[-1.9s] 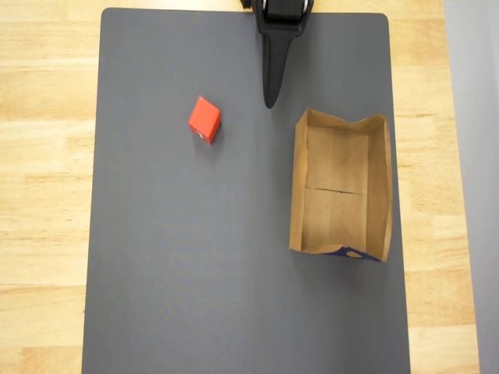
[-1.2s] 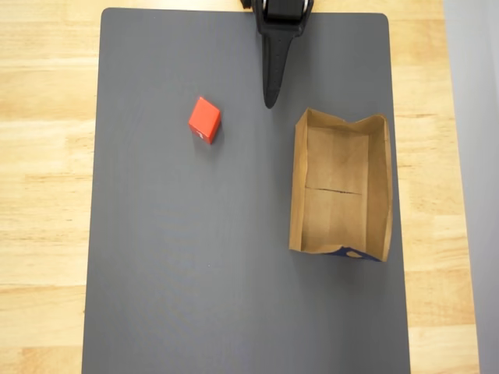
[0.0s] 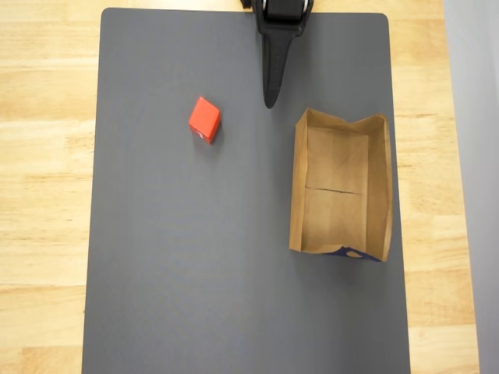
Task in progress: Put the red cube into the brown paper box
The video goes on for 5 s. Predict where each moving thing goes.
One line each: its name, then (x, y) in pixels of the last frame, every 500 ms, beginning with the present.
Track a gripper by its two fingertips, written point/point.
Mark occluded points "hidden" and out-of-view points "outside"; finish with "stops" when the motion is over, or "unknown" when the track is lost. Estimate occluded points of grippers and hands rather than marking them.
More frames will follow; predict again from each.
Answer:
black robot gripper: (270, 107)/(270, 104) (270, 107)/(270, 104) (270, 107)/(270, 104) (270, 107)/(270, 104) (270, 107)/(270, 104) (270, 107)/(270, 104) (258, 103)/(258, 100) (246, 100)/(247, 96) (221, 104)/(226, 85) (196, 117)/(206, 81) (193, 132)/(204, 95)

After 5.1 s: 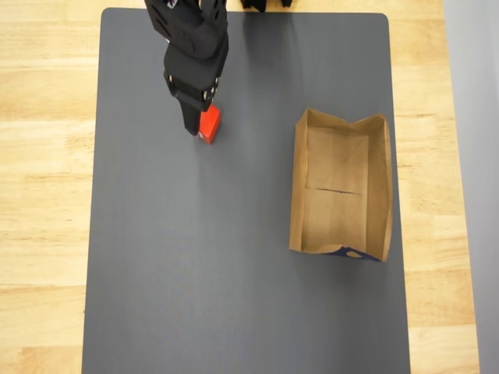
red cube: (205, 121) (203, 122) (199, 131) (256, 159) (310, 184) (336, 182) (333, 183) (354, 212) (362, 224) stops
black robot gripper: (194, 134)/(204, 98) (191, 143)/(201, 111) (187, 147)/(199, 118) (253, 173)/(248, 141) (315, 196)/(296, 162) (347, 194)/(320, 170) (345, 193)/(318, 170) (314, 167)/(302, 159) (278, 144)/(276, 142) (255, 114)/(256, 111) (249, 104)/(250, 101)

